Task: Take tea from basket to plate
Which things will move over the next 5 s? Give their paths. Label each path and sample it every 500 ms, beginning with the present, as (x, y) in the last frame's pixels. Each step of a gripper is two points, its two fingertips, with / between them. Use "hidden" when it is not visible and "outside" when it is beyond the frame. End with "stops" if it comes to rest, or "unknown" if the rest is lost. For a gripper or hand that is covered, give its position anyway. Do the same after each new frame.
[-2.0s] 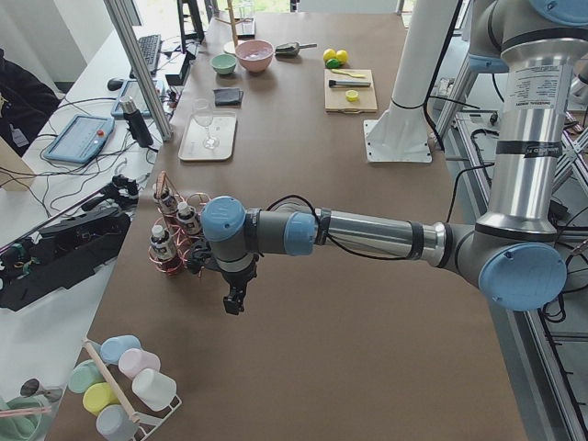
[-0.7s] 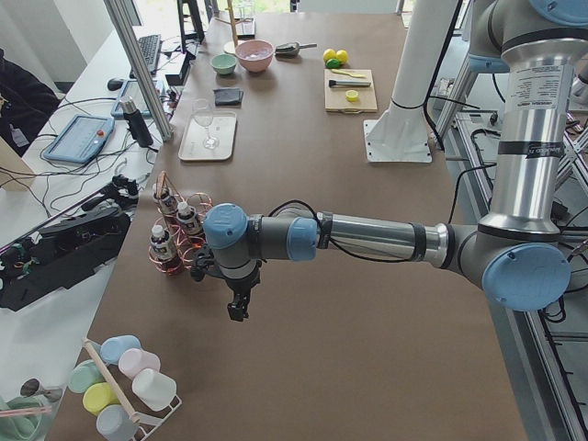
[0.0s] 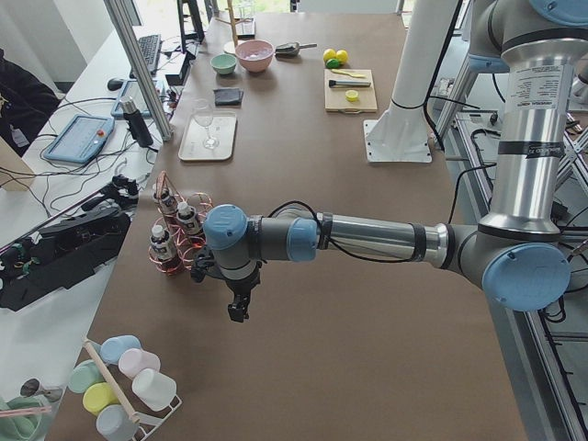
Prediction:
robot's left gripper: (245, 317)/(256, 285) (244, 316)/(256, 284) (244, 316)/(256, 284) (241, 314)/(253, 282) (214, 279)/(236, 254) (180, 240)/(212, 228) (161, 207)/(195, 205) (142, 187)/(176, 188) (134, 187)/(169, 187) (141, 186)/(175, 186) (149, 187)/(175, 186)

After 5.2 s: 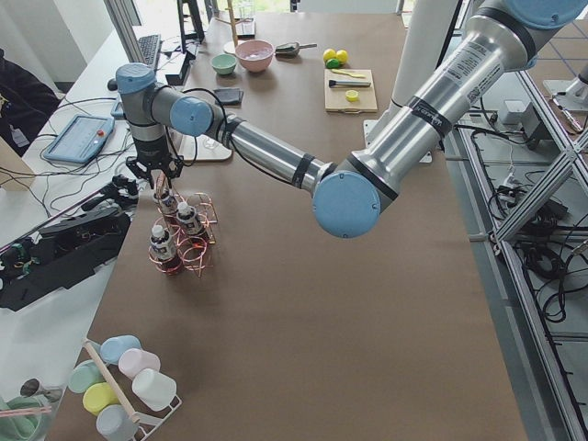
copper wire basket: (184, 230) (190, 221) (202, 204) (216, 186) (241, 165) (266, 145) (275, 136) (283, 128) (291, 119) (294, 119) (297, 119)
white-capped tea bottle: (169, 208) (174, 200) (184, 183) (196, 166) (224, 146) (252, 126) (262, 117) (270, 110) (278, 102) (282, 101) (285, 101)
white-capped tea bottle: (164, 249) (171, 241) (184, 225) (198, 209) (224, 186) (250, 163) (260, 152) (270, 142) (279, 132) (282, 132) (285, 132)
white-capped tea bottle: (191, 224) (198, 216) (212, 199) (227, 182) (251, 161) (275, 141) (284, 132) (292, 124) (301, 116) (303, 115) (306, 115)
robot's left gripper: (151, 188)/(173, 187) (157, 188)/(165, 188) (162, 166)/(170, 166) (189, 138)/(198, 137) (211, 120)/(219, 120) (244, 105)/(251, 105) (267, 85)/(273, 84) (280, 78)/(286, 78) (290, 78)/(295, 77) stops
robot's right gripper: (294, 11)/(297, 4) (294, 11)/(297, 4) (294, 11)/(297, 4) (294, 11)/(297, 4) (294, 11)/(296, 4) (293, 12)/(296, 4) (280, 22)/(281, 14) (276, 34)/(278, 26) (267, 49)/(273, 41) (257, 57)/(265, 50) (254, 64)/(264, 58)

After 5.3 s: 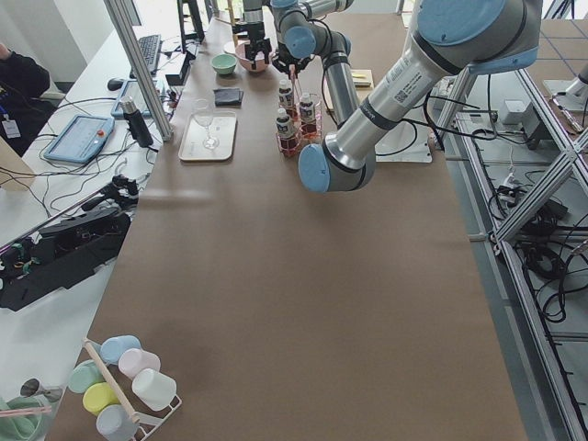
copper wire basket: (299, 118) (299, 118) (299, 118) (299, 118) (299, 118) (299, 118) (299, 118) (299, 118) (296, 117) (290, 113) (283, 115)
white-capped tea bottle: (287, 100) (287, 100) (287, 100) (286, 100) (285, 101) (280, 96) (271, 84) (262, 73) (247, 73) (228, 81) (212, 88)
white-capped tea bottle: (287, 131) (287, 131) (287, 131) (287, 131) (287, 131) (287, 131) (287, 131) (287, 131) (283, 130) (278, 128) (270, 131)
white-capped tea bottle: (308, 115) (308, 115) (308, 115) (308, 115) (307, 115) (307, 115) (307, 115) (307, 115) (304, 113) (299, 110) (292, 112)
robot's left gripper: (290, 80)/(295, 79) (289, 80)/(295, 79) (289, 80)/(295, 79) (289, 80)/(295, 79) (289, 80)/(295, 79) (289, 80)/(295, 80) (289, 80)/(295, 80) (289, 80)/(295, 80) (289, 79)/(295, 78) (287, 72)/(293, 71) (276, 70)/(282, 69)
robot's right gripper: (253, 70)/(265, 66) (256, 83)/(270, 78) (260, 86)/(275, 80) (269, 89)/(283, 82) (274, 92)/(286, 85) (280, 89)/(286, 86) (281, 71)/(287, 68) (267, 50)/(273, 48) (230, 46)/(237, 44) (213, 59)/(219, 57) (207, 73)/(211, 70)

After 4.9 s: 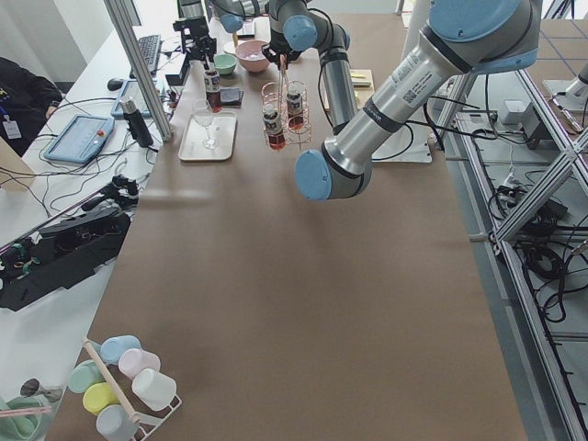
copper wire basket: (286, 110) (270, 136) (254, 161) (238, 186) (229, 203) (220, 220) (211, 228) (201, 229) (191, 229) (184, 230) (183, 230)
white-capped tea bottle: (212, 87) (212, 93) (212, 99) (211, 105) hidden hidden hidden hidden hidden (212, 107) (212, 107)
white-capped tea bottle: (273, 126) (255, 154) (238, 181) (220, 208) (209, 226) (197, 244) (186, 253) (176, 252) (166, 252) (159, 252) (159, 252)
white-capped tea bottle: (295, 107) (280, 133) (264, 158) (249, 183) (240, 200) (230, 216) (221, 224) (211, 225) (201, 226) (193, 226) (195, 227)
robot's left gripper: (279, 70)/(285, 69) (264, 79)/(270, 78) (240, 102)/(247, 102) (225, 145)/(233, 146) (215, 179)/(223, 179) (195, 192)/(204, 193) (175, 188)/(184, 190) (165, 186)/(174, 187) (153, 194)/(162, 195) stops
robot's right gripper: (207, 70)/(212, 67) (206, 82)/(209, 78) (206, 85)/(209, 81) (207, 87)/(210, 82) (209, 82)/(212, 75) (225, 65)/(228, 54) (260, 43)/(262, 33) (290, 23)/(292, 13) (299, 11)/(303, 1) (300, 14)/(304, 6) (296, 11)/(301, 5)

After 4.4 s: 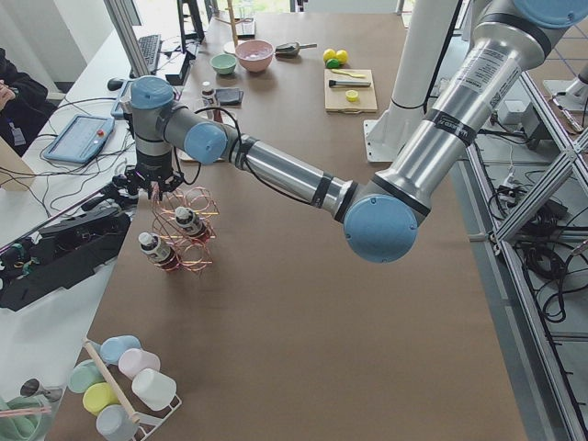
robot's left gripper: (152, 198)/(160, 199) (153, 197)/(161, 198) (155, 196)/(163, 197) (151, 195)/(169, 197) (143, 193)/(177, 196) (141, 198)/(176, 198) (171, 237)/(199, 218) (190, 254)/(208, 227) (211, 281)/(225, 252) (239, 308)/(250, 277) (267, 320)/(273, 287)

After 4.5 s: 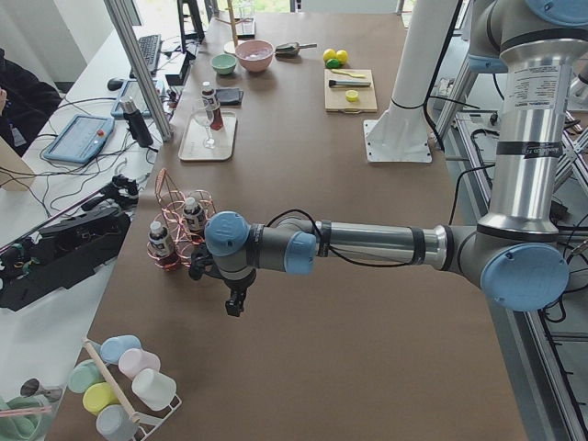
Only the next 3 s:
robot's left gripper: (240, 309)/(250, 277) (267, 320)/(273, 287) (271, 325)/(277, 292) (267, 323)/(273, 290) stops

